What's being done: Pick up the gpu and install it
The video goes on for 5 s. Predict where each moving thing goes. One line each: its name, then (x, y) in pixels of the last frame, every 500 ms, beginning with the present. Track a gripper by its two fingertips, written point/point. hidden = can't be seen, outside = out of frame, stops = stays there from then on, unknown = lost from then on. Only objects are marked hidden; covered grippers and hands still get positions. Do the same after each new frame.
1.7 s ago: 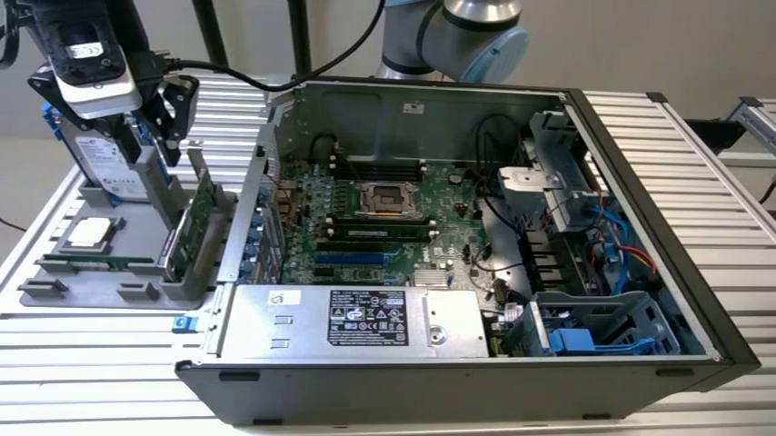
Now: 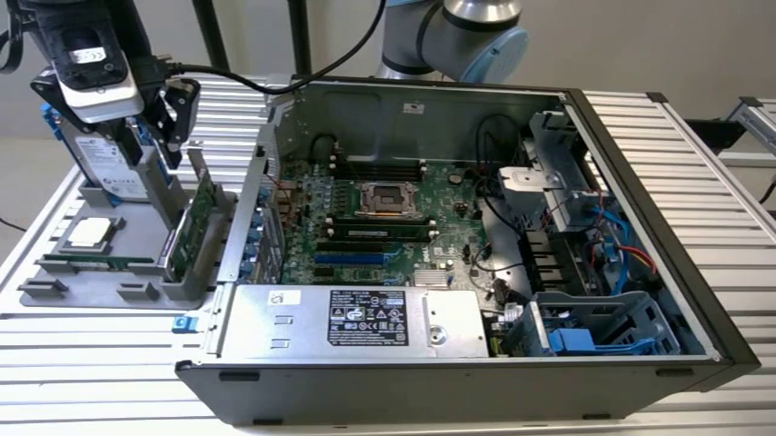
gripper: (192, 159)/(109, 152) (193, 160)/(110, 153) (194, 162)/(111, 156) (195, 165)/(113, 159) (195, 167)/(115, 161) (196, 169)/(116, 163) (198, 172)/(118, 166) (200, 175)/(121, 170) stops

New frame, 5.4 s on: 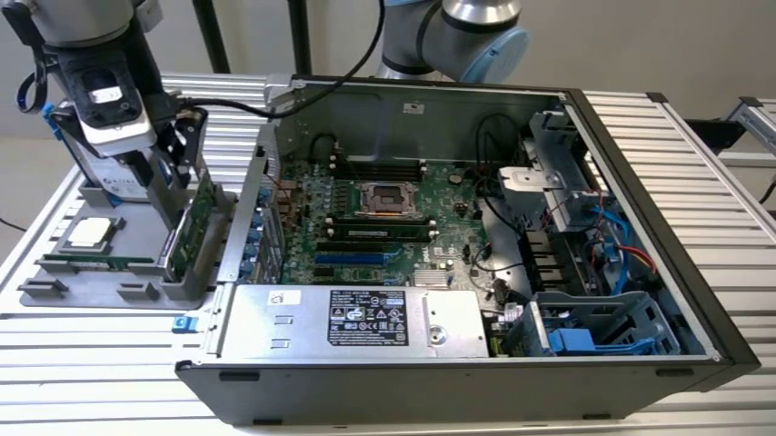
gripper: (200, 179)/(122, 174) (200, 182)/(122, 177) (200, 186)/(122, 181) (199, 189)/(121, 184) (199, 192)/(122, 187) (200, 195)/(123, 190) (200, 197)/(123, 193) (201, 199)/(124, 194) stops

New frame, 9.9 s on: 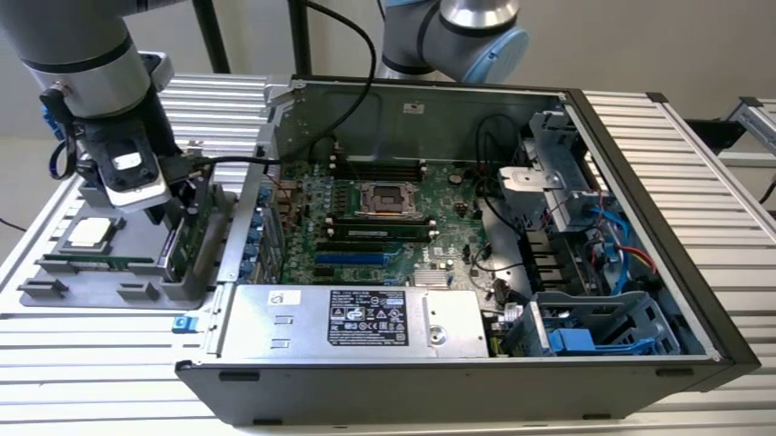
gripper: (208, 218)/(136, 214) (209, 221)/(138, 217) (210, 223)/(139, 219) (211, 225)/(140, 221) stops

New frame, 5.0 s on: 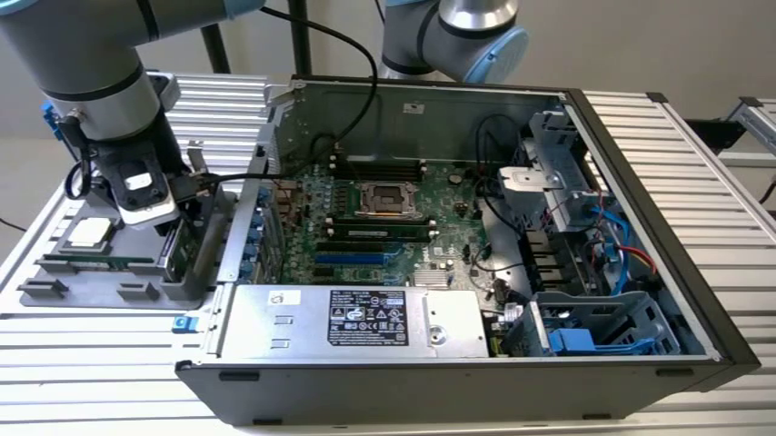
gripper: (213, 230)/(143, 226) (213, 230)/(143, 226) (213, 230)/(143, 226) (182, 234)/(182, 234) (182, 234)/(182, 234) (182, 234)/(182, 234) (182, 234)/(182, 234) (182, 234)/(182, 234) (181, 232)/(181, 232) stops

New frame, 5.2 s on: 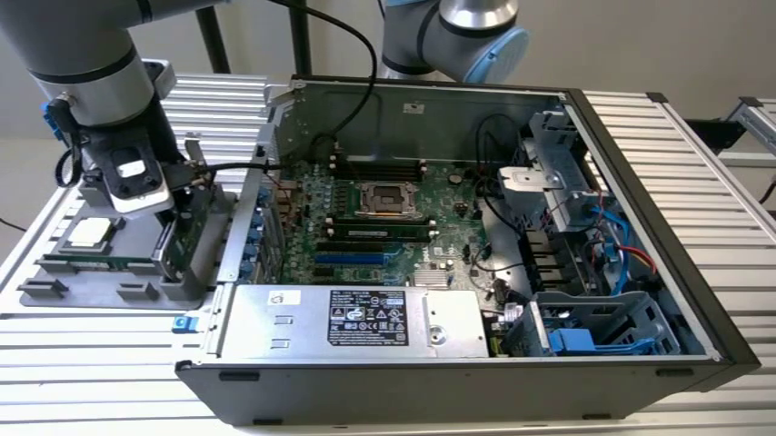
green graphics card: (186, 218) (185, 216) (184, 215) (183, 214) (182, 212) (181, 209) (179, 207) (177, 203) stops
gripper: (178, 226)/(178, 226) (177, 225)/(177, 225) (177, 224)/(177, 224) (176, 224)/(176, 224) (175, 222)/(175, 222) (174, 219)/(174, 219) (173, 216)/(173, 216) (171, 213)/(171, 213) stops

